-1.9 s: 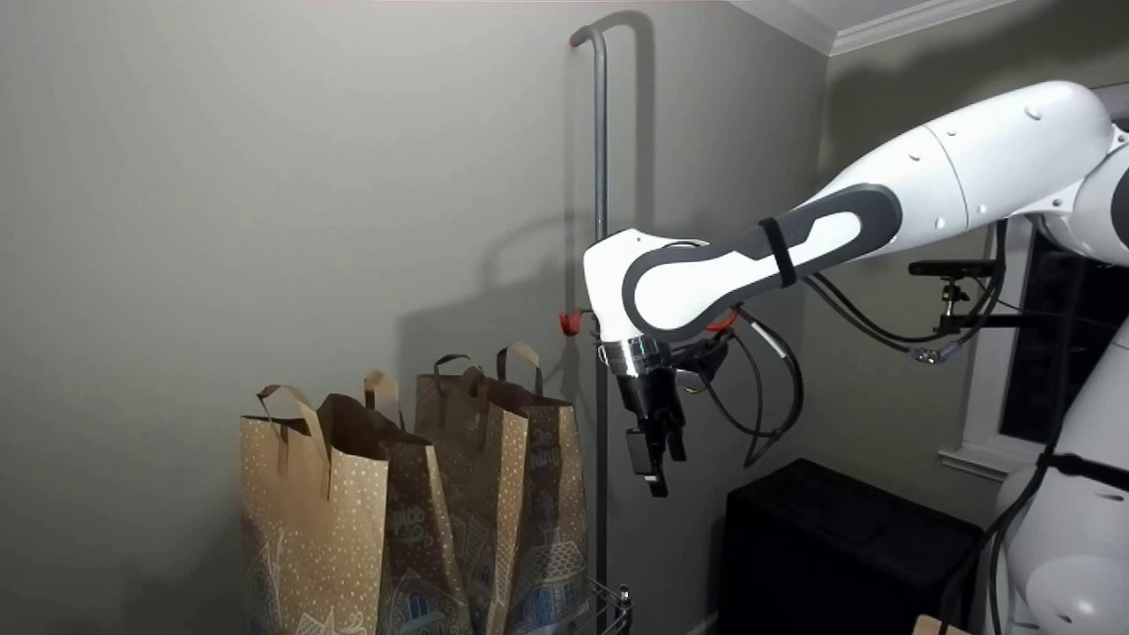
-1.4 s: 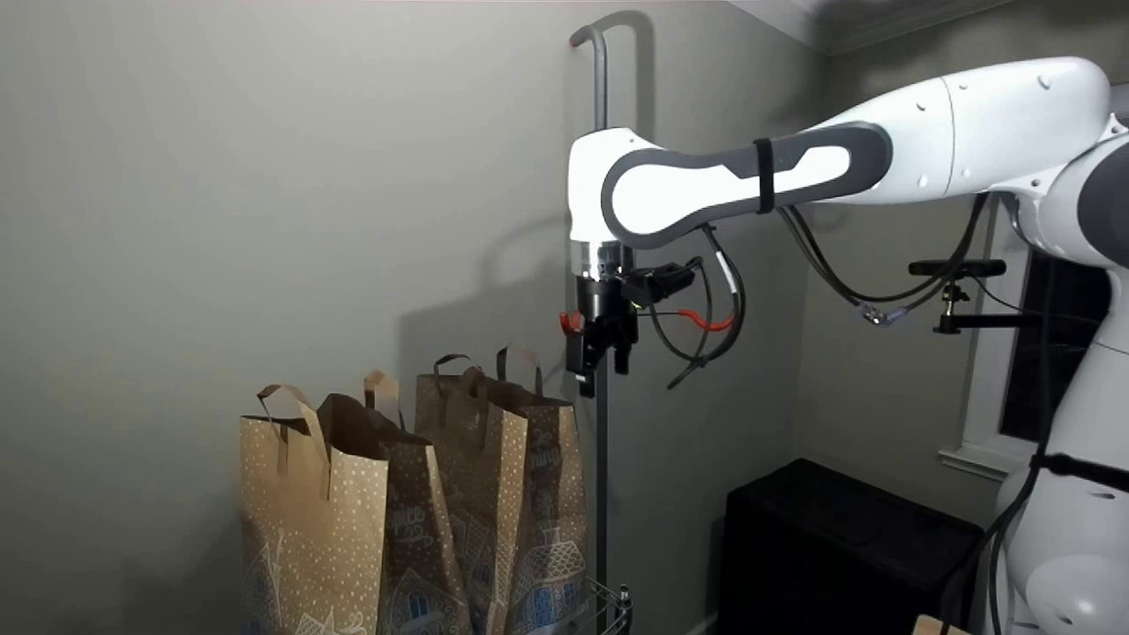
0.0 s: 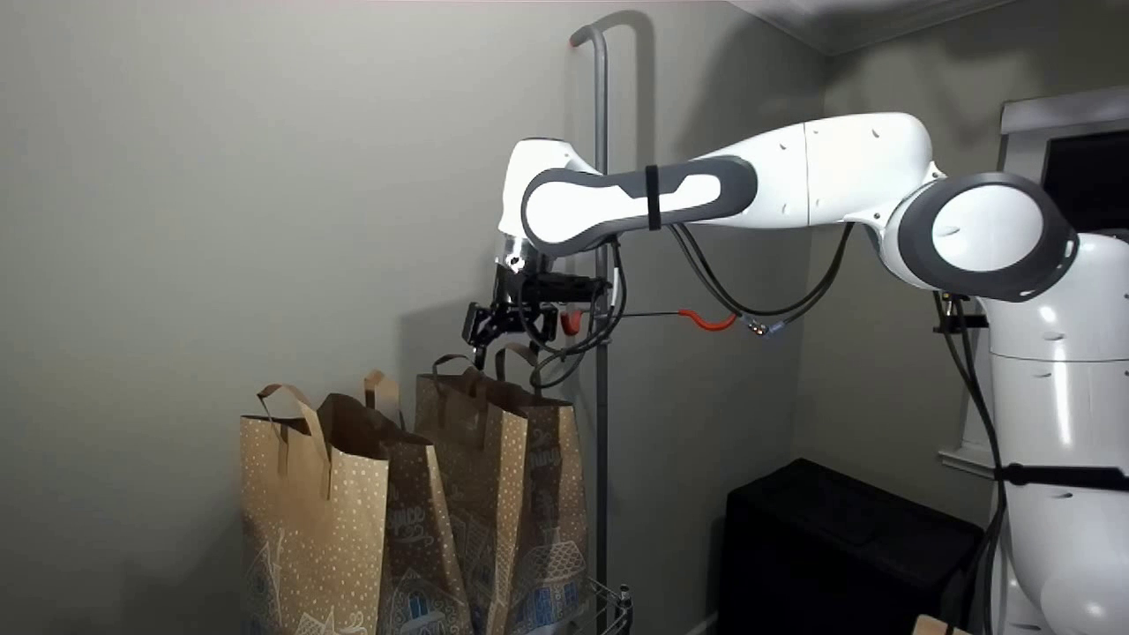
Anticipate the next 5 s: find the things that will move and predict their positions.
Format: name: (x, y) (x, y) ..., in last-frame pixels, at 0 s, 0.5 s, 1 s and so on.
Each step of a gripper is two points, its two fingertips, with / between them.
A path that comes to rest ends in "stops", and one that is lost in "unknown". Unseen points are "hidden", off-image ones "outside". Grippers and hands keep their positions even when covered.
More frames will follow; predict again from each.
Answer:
brown paper bag with house print: (505, 519) (504, 519) (503, 520) (503, 520) (503, 520) (506, 518) (515, 507) (543, 484) (598, 472) (652, 477) (688, 493)
gripper: (530, 364)/(481, 367) (524, 365)/(472, 357) (512, 362)/(461, 353) (509, 373)/(461, 375) (508, 381)/(483, 389) (498, 383)/(495, 384) (506, 369)/(505, 369) (533, 334)/(532, 335) (578, 319)/(578, 319) (627, 339)/(626, 339) (649, 358)/(647, 358)

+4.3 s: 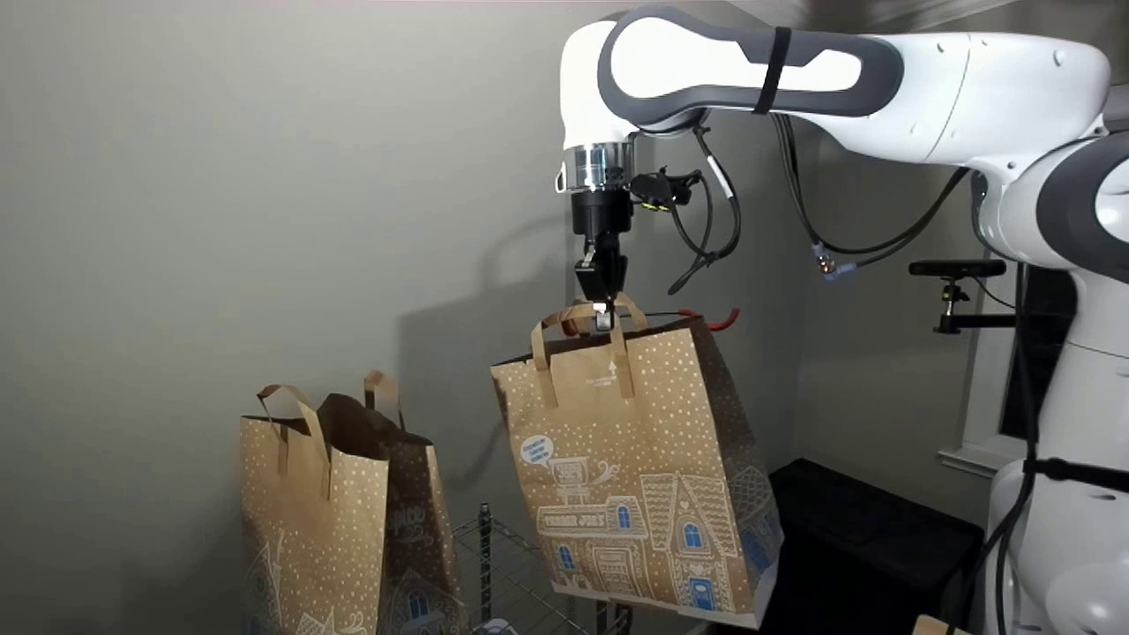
brown paper bag with house print: (635, 469) (671, 485) (704, 499) (722, 495) (740, 492) (757, 487) (774, 474) (802, 435) (768, 425) (735, 414) (714, 417)
gripper: (607, 329)/(606, 329) (642, 350)/(640, 351) (657, 363)/(656, 363) (699, 362)/(697, 362) (740, 340)/(738, 340) (771, 353)/(770, 353) (790, 345)/(789, 345) (800, 314)/(799, 314) (754, 298)/(753, 298) (717, 301)/(716, 300) (709, 318)/(707, 318)

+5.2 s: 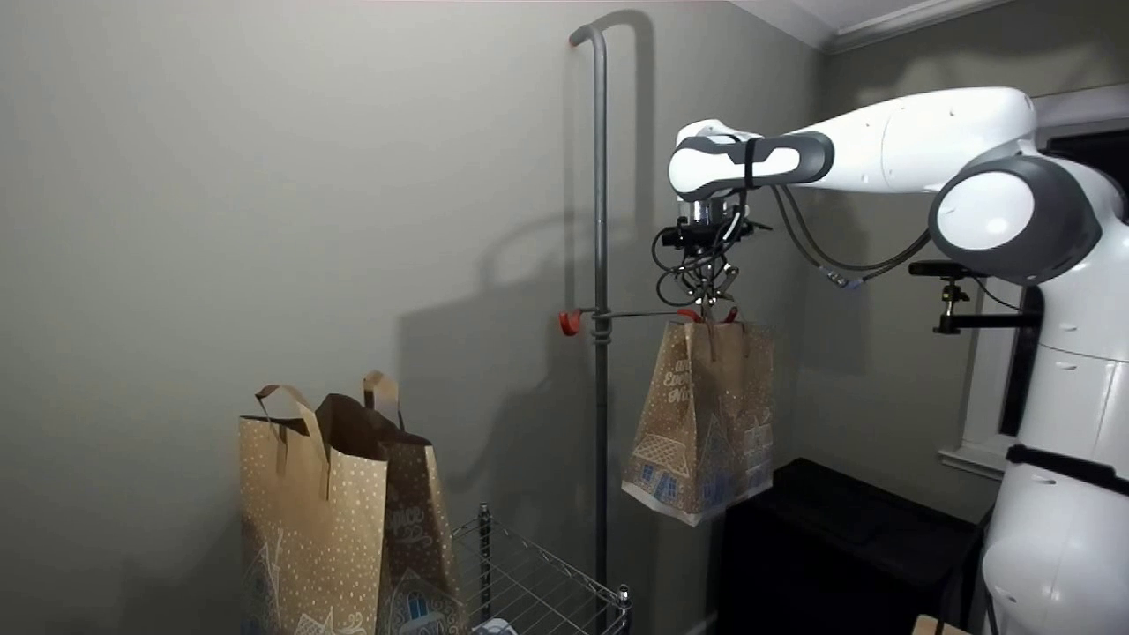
brown paper bag with house print: (706, 418) (697, 415) (703, 412) (707, 417) (710, 427) (720, 430) (726, 424) (731, 429) (709, 429) (699, 428) (707, 445)
gripper: (708, 315)/(706, 315) (709, 310)/(707, 310) (717, 309)/(716, 309) (725, 304)/(724, 304) (719, 319)/(718, 319) (717, 321)/(716, 321) (722, 318)/(721, 318) (719, 323)/(718, 322) (710, 341)/(704, 340) (728, 335)/(701, 333) (734, 308)/(690, 305)

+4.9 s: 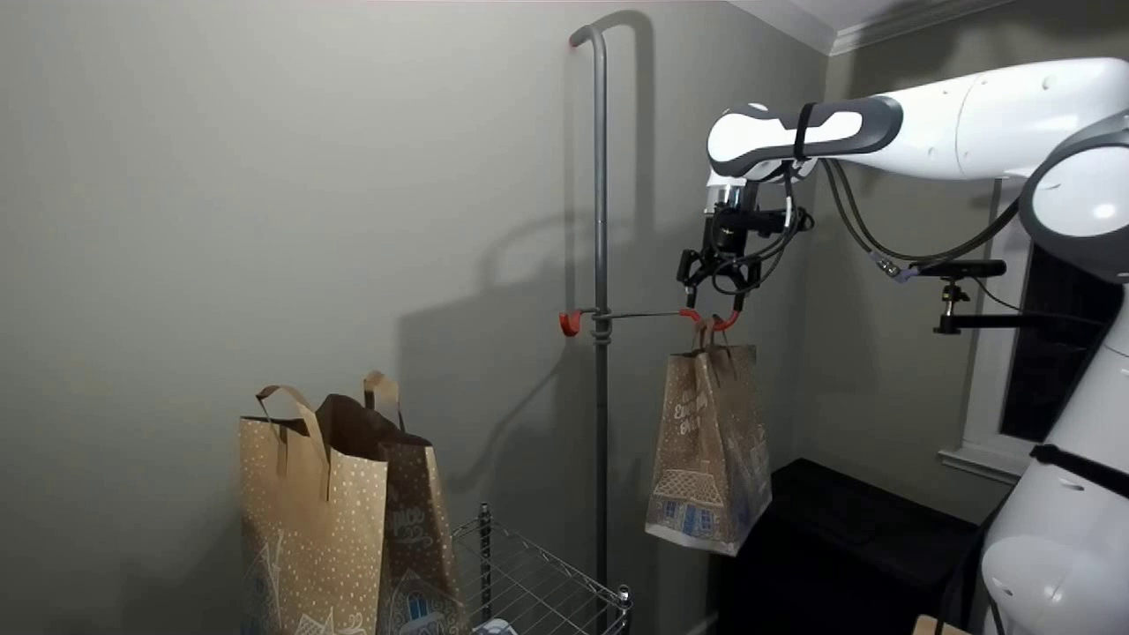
gripper: (736, 311)/(693, 308) (706, 300)/(659, 298) (628, 322)/(577, 331) (545, 350)/(494, 366) (476, 370)/(420, 386) (438, 382)/(382, 398) (410, 391)/(350, 400) (382, 394)/(318, 395) (353, 420)/(283, 428) (354, 423)/(286, 440) (354, 414)/(300, 430)

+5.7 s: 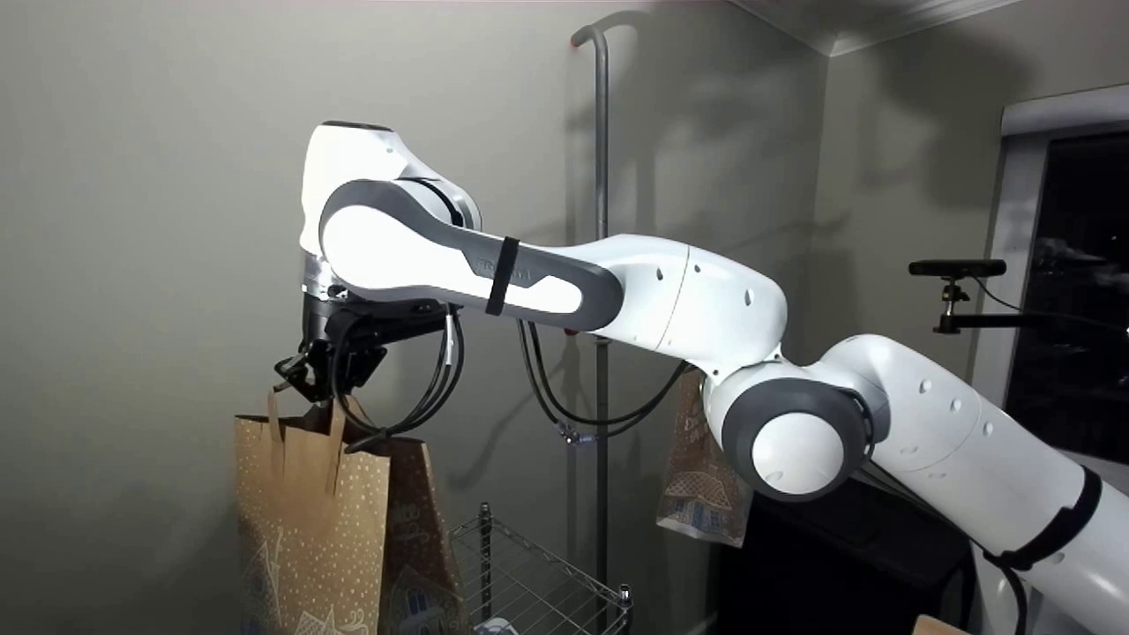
brown paper bag with house print: (344, 552) (345, 546) (420, 501) (465, 454) (510, 407) (529, 390) (530, 394) (527, 396) (560, 376) (563, 376) (569, 395)
gripper: (335, 415)/(329, 417) (349, 407)/(348, 407) (404, 357)/(403, 358) (456, 300)/(456, 300) (502, 259)/(501, 259) (522, 233)/(521, 233) (518, 247)/(517, 247) (524, 256)/(523, 256) (549, 258)/(549, 258) (561, 261)/(560, 262) (561, 281)/(561, 281)

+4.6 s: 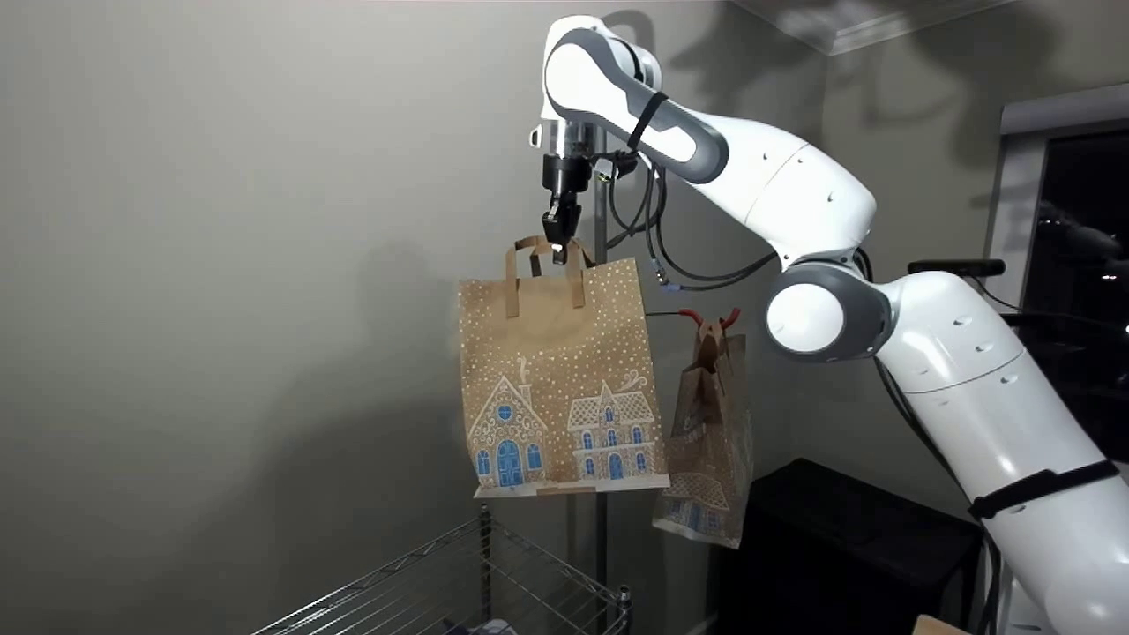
brown paper bag with house print: (561, 377) (571, 399) (564, 403) (563, 406) (556, 409) (557, 409) (552, 409) (541, 414) (523, 478) (515, 496) (510, 496)
gripper: (561, 263)/(561, 263) (560, 285)/(560, 285) (554, 293)/(554, 294) (548, 296)/(548, 296) (545, 298)/(545, 298) (545, 298)/(545, 298) (543, 298)/(543, 298) (526, 299)/(526, 299) (503, 340)/(502, 341) (492, 339)/(491, 339) (482, 315)/(481, 315)

